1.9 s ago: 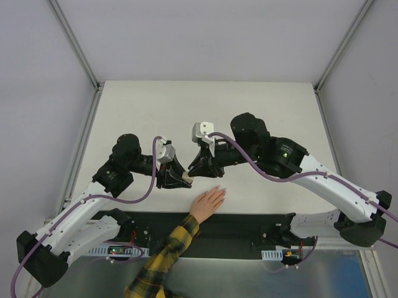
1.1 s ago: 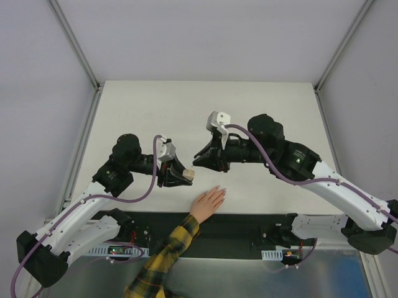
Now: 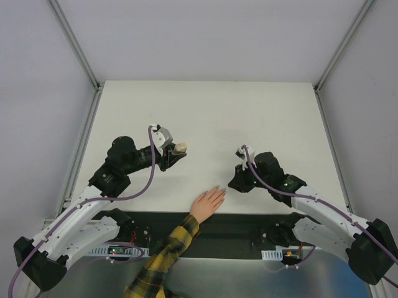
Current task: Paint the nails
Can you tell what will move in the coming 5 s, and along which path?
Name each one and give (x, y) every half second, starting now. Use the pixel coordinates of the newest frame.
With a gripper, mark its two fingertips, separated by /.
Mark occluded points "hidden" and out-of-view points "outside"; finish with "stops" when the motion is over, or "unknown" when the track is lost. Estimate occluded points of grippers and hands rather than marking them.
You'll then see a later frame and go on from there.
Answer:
white nail polish brush cap: (230, 184) (226, 190) (225, 193) (224, 193) (224, 192) (224, 192) (224, 192) (224, 190) (225, 192) stops
robot's right gripper: (229, 184)/(230, 183) (224, 190)/(225, 189) (223, 194)/(225, 193) (223, 193)/(224, 193) (223, 194)/(224, 193) (223, 193)/(224, 192) (223, 192)/(224, 191) (224, 190)/(225, 189) (223, 192)/(224, 191) stops

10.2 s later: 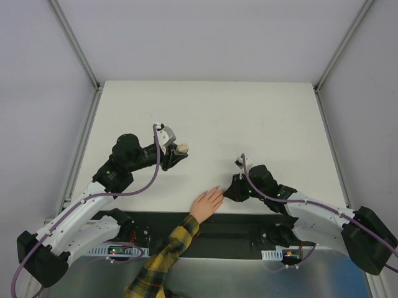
beige nail polish bottle: (182, 148) (182, 148) (182, 148) (182, 148) (182, 148) (182, 148) (182, 148) (187, 155) (191, 162) (193, 165) (193, 165)
white nail polish brush cap: (225, 193) (226, 192) (226, 192) (226, 193) (226, 193) (226, 193) (227, 191) (227, 171) (215, 159) (202, 159) (198, 154)
robot's left gripper: (186, 150)/(188, 153) (186, 150)/(188, 153) (186, 150)/(188, 153) (186, 150)/(188, 153) (186, 150)/(188, 153) (186, 150)/(188, 153) (186, 150)/(188, 153) (191, 157)/(192, 160) (196, 165)/(197, 169) stops
robot's right gripper: (224, 194)/(225, 193) (225, 193)/(226, 192) (226, 191)/(227, 191) (225, 193)/(227, 193) (224, 194)/(226, 194) (224, 194)/(226, 194) (226, 191)/(227, 191) (230, 171)/(232, 170) (213, 156)/(215, 154) (201, 158)/(202, 156) (198, 153)/(199, 151)

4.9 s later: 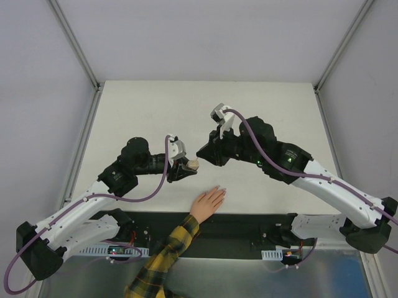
beige nail polish bottle: (193, 165) (193, 165) (192, 166) (190, 169) (191, 169) (192, 170) (194, 174) (193, 172) (190, 169) (187, 164) (194, 177)
white nail polish brush cap: (198, 154) (196, 156) (194, 159) (192, 163) (193, 165) (195, 165) (196, 168) (195, 167) (192, 163) (191, 158) (198, 170)
robot's left gripper: (197, 167)/(198, 171) (197, 167)/(198, 171) (196, 167)/(197, 171) (194, 171)/(195, 175) (195, 170)/(196, 174) (197, 173)/(198, 176) (198, 176)/(198, 180) (197, 174)/(198, 178) (191, 166)/(192, 169) (193, 163)/(194, 167) (199, 180)/(199, 184)
robot's right gripper: (198, 153)/(199, 151) (196, 154)/(197, 153) (193, 158)/(194, 156) (188, 164)/(190, 163) (189, 170)/(196, 163) (193, 171)/(203, 156) (194, 168)/(197, 161) (192, 167)/(193, 165) (188, 158)/(190, 157) (187, 154)/(202, 149) (197, 173)/(200, 161)

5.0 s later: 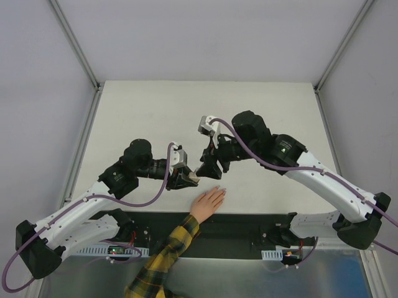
beige nail polish bottle: (194, 177) (195, 180) (194, 178) (187, 166) (185, 163) (194, 175) (195, 181) (193, 177) (189, 167) (187, 164) (192, 173)
white nail polish brush cap: (198, 171) (198, 174) (197, 172) (191, 161) hidden (196, 169) (198, 175) (195, 171) (193, 164) hidden (196, 168)
robot's left gripper: (199, 180)/(199, 184) (200, 183)/(199, 187) (200, 182)/(199, 186) (190, 164)/(191, 168) (188, 159)/(190, 162) (199, 179)/(200, 183) (201, 185)/(200, 188) (200, 185)/(200, 189) (190, 162)/(192, 166) (190, 160)/(191, 163) (199, 177)/(199, 181)
robot's right gripper: (197, 173)/(200, 161) (195, 176)/(196, 169) (195, 175)/(195, 172) (185, 159)/(187, 157) (184, 157)/(194, 153) (198, 174)/(203, 162) (197, 179)/(197, 171) (191, 177)/(192, 174) (187, 158)/(189, 157) (191, 157)/(206, 149) (194, 175)/(199, 163)

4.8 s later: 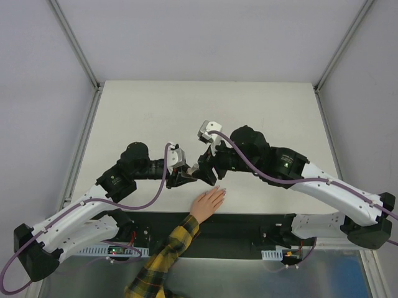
beige nail polish bottle: (192, 171) (193, 177) (193, 176) (185, 167) (184, 160) (188, 165) (191, 170) (187, 168) (185, 164) (210, 150) hidden
white nail polish brush cap: (196, 166) (197, 171) (197, 170) hidden (189, 153) (193, 160) (194, 165) hidden hidden hidden hidden
robot's left gripper: (197, 174)/(198, 178) (199, 180)/(199, 184) (199, 178)/(199, 182) (188, 161)/(190, 165) (188, 159)/(190, 162) (194, 166)/(195, 170) (197, 172)/(198, 176) (192, 164)/(193, 167) (190, 160)/(192, 164) (188, 153)/(196, 173) (185, 149)/(196, 170)
robot's right gripper: (193, 174)/(200, 160) (194, 175)/(197, 167) (193, 172)/(194, 172) (186, 159)/(187, 158) (188, 156)/(199, 152) (191, 167)/(198, 159) (191, 169)/(194, 163) (188, 160)/(190, 159) (188, 154)/(191, 154) (213, 143)/(215, 143) (267, 142)/(269, 143)

